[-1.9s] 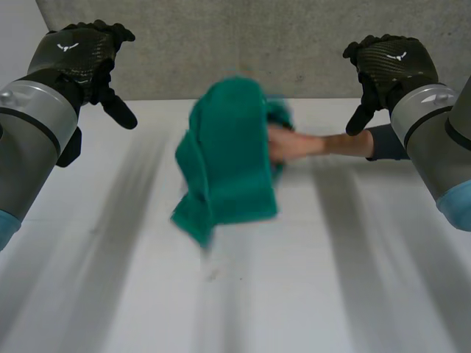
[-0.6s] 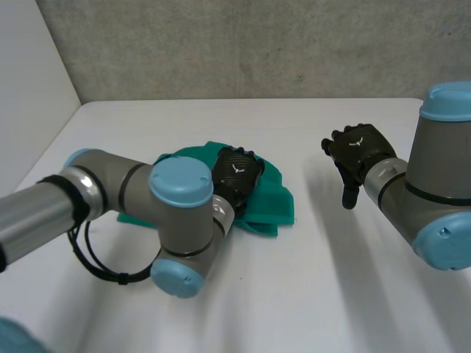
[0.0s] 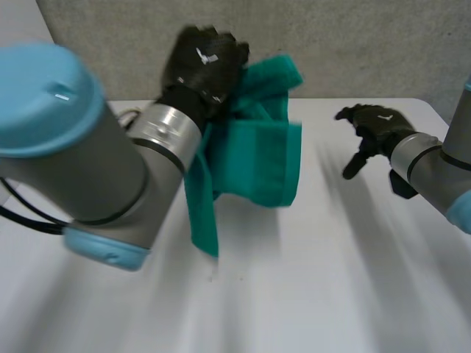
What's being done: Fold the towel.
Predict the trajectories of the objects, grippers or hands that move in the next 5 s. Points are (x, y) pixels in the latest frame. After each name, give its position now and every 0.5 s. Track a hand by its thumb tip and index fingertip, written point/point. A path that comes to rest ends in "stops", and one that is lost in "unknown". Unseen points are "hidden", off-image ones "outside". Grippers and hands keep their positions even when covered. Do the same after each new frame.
green towel: (239, 146) (227, 167) (215, 188) (202, 209) (216, 162) (197, 176) (207, 181) (243, 202) (233, 194) (227, 184) (233, 166)
left robot hand: (234, 92)/(245, 63) (238, 132)/(251, 106) (242, 173)/(256, 149) (247, 213)/(262, 193) (227, 99)/(240, 74) (213, 114)/(226, 89) (196, 121)/(209, 96) (147, 156)/(155, 136) (146, 118)/(153, 95) (147, 82)/(153, 56) (151, 50)/(160, 24)
right robot hand: (346, 176)/(336, 118) (328, 203)/(316, 147) (311, 231)/(296, 176) (293, 258)/(275, 205) (300, 227)/(288, 173) (251, 202)/(246, 157) (259, 187)/(253, 169) (355, 143)/(340, 126) (358, 175)/(343, 156) (357, 194)/(339, 165) (330, 171)/(301, 117)

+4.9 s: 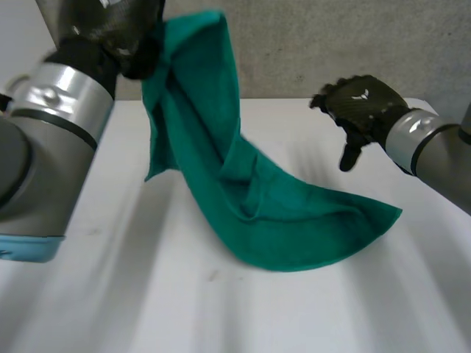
green towel: (239, 169) (206, 154) (244, 220) (265, 77) (243, 145) (236, 173) (236, 175) (243, 162) (254, 215) (247, 18) (245, 153)
left robot hand: (153, 59)/(162, 29) (144, 15)/(151, 0) (145, 168)/(155, 146) outside (144, 180)/(151, 160) (142, 190)/(149, 170) (141, 201)/(147, 183) (109, 176)/(119, 158) (124, 229)/(136, 215) (90, 16)/(96, 1) (135, 179)/(145, 163)
right robot hand: (344, 168)/(311, 105) (272, 179)/(260, 166) (367, 209)/(339, 189) outside (352, 168)/(337, 141) (353, 178)/(338, 151) (354, 190)/(339, 164) (392, 179)/(370, 153) (403, 244)/(369, 222) outside (376, 219)/(353, 196)

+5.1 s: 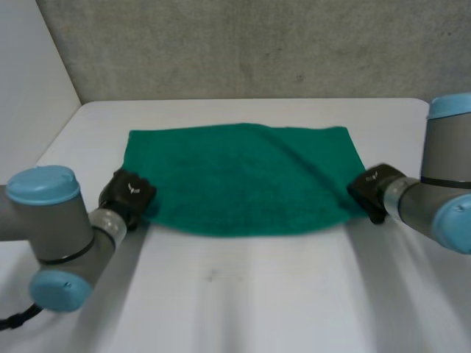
green towel: (245, 180) (254, 194) (258, 187) (254, 187) (251, 188) (243, 183) (240, 184) (239, 185) (251, 186) (302, 192) (301, 195)
left robot hand: (144, 212)/(155, 196) (150, 202)/(159, 187) (166, 159)/(174, 143) (151, 164)/(160, 140) (135, 169)/(146, 136) (122, 151)/(134, 115) (113, 155)/(127, 113) (104, 166)/(119, 122) (130, 181)/(142, 126) (126, 187)/(139, 132) (125, 189)/(139, 131)
right robot hand: (376, 219)/(353, 196) (376, 211)/(353, 188) (352, 160)/(341, 140) (359, 185)/(344, 150) (366, 210)/(347, 160) (366, 217)/(346, 164) (366, 216)/(345, 163) (366, 216)/(346, 164) (381, 211)/(364, 168) (431, 177)/(415, 149) (318, 156)/(294, 129)

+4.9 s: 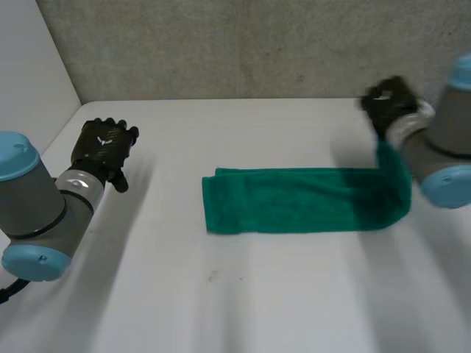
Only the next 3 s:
green towel: (316, 197) (271, 199) (265, 202) (272, 201) (268, 202) (265, 203) (266, 206)
left robot hand: (123, 189)/(136, 132) (170, 185)/(189, 125) (196, 190)/(214, 128) (191, 202)/(204, 139) (187, 204)/(200, 140) (206, 197)/(220, 132) (260, 176)/(275, 112)
right robot hand: (381, 138)/(364, 109) (276, 185)/(245, 142) (308, 201)/(283, 152) (338, 215)/(323, 176) (298, 210)/(277, 179) (288, 201)/(264, 163) (322, 185)/(302, 121)

